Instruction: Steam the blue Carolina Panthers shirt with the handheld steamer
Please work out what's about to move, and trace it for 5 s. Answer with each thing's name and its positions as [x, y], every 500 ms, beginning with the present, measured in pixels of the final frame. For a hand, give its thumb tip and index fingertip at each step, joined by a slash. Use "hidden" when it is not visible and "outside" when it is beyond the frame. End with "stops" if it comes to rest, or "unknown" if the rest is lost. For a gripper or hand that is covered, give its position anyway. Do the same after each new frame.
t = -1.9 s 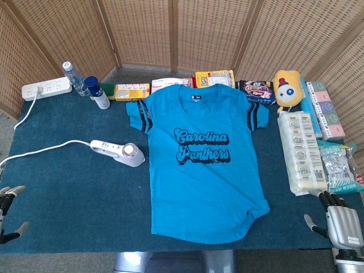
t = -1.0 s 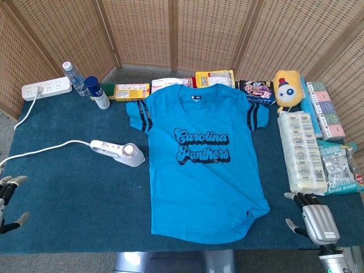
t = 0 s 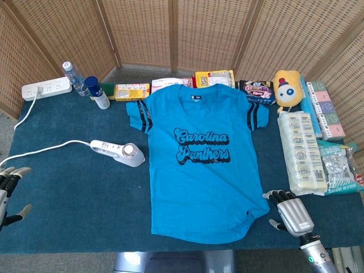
left robot hand: [31, 206]/[31, 169] [27, 208]/[26, 171] [27, 210]/[25, 173] [25, 211]/[24, 174] [23, 212]/[20, 175] [22, 212]/[20, 175] [27, 209]/[25, 173] [46, 198]/[51, 163] [70, 176]/[80, 145] [89, 161]/[99, 133] [104, 154]/[115, 129]
right robot hand: [270, 220]/[263, 196] [264, 214]/[255, 192] [267, 214]/[258, 193] [264, 214]/[256, 195] [258, 211]/[250, 196] [250, 205]/[245, 196] [251, 206]/[247, 199] [252, 205]/[248, 199] [253, 204]/[250, 198] [254, 203]/[251, 196] [256, 200]/[253, 194]

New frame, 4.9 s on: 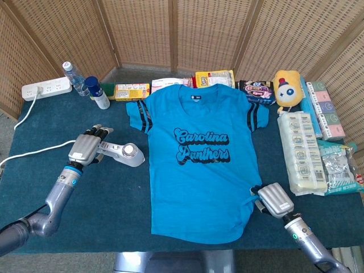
white handheld steamer: [121, 153] [121, 152] [124, 151] [127, 152] [123, 157] [132, 158] [150, 163] [173, 172] [191, 182] [196, 184] [187, 177]
left robot hand: [102, 155]/[112, 130] [112, 152]/[126, 127] [117, 154]/[128, 133] [120, 156]/[129, 139] [114, 159]/[124, 142] [120, 160]/[129, 142] [139, 164]/[148, 147] [164, 173]/[174, 157] [183, 182]/[194, 168] [186, 183]/[198, 169] [177, 176]/[188, 161]
right robot hand: [255, 201]/[252, 195] [259, 199]/[256, 192] [261, 198]/[258, 191] [262, 197]/[260, 190] [263, 196]/[260, 189] [263, 197]/[260, 190] [264, 197]/[261, 190] [265, 197]/[262, 190] [267, 197]/[264, 190] [264, 201]/[260, 194] [259, 205]/[255, 198]

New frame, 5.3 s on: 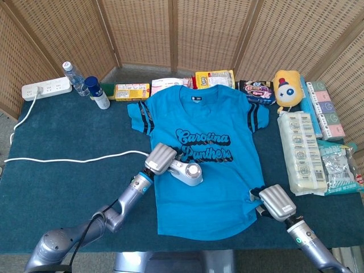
white handheld steamer: [180, 170] [168, 159] [168, 155] [176, 158] [184, 162] [191, 177] [189, 191] [181, 197] [177, 183] [170, 168] [168, 164]
left robot hand: [171, 170]/[180, 155] [160, 159]/[168, 143] [160, 157]/[169, 141] [169, 160]/[179, 144] [178, 164]/[189, 148] [184, 177]/[197, 163] [181, 189]/[195, 178] [173, 194]/[188, 183] [170, 182]/[183, 169] [163, 167]/[175, 152] [161, 164]/[173, 150]
right robot hand: [257, 207]/[252, 200] [259, 207]/[255, 200] [262, 207]/[258, 200] [264, 207]/[260, 200] [265, 207]/[260, 200] [261, 207]/[257, 200] stops

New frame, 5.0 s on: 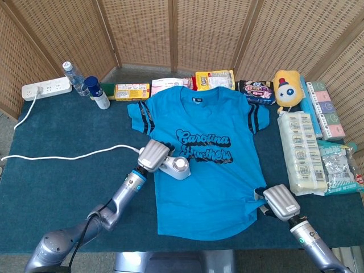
white handheld steamer: [168, 164] [186, 180] [188, 188] [154, 167] [131, 150] stops
left robot hand: [161, 164]/[173, 150] [179, 179]/[193, 167] [180, 184]/[194, 173] [146, 165]/[158, 150] [124, 150]/[133, 135] [125, 149]/[134, 134] [125, 150]/[133, 131] [122, 150]/[132, 123] [120, 151]/[130, 119] [117, 154]/[127, 122] [117, 158]/[126, 123]
right robot hand: [260, 206]/[256, 200] [262, 206]/[258, 199] [261, 206]/[257, 199] [257, 207]/[252, 200] [257, 207]/[252, 200] [256, 206]/[252, 199] [255, 206]/[250, 198] [254, 205]/[249, 198] [254, 205]/[249, 198] [253, 205]/[249, 198] [257, 211]/[246, 193]

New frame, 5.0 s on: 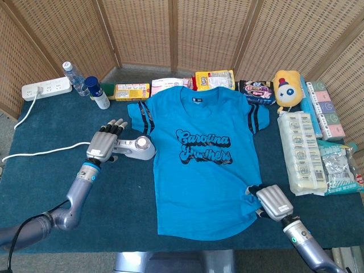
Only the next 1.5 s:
left robot hand: [117, 158]/[126, 123] [115, 162]/[126, 126] [95, 175]/[102, 135] [53, 198]/[50, 155]
right robot hand: [257, 211]/[246, 193] [258, 212]/[245, 181] [263, 211]/[254, 180] [279, 206]/[276, 188]

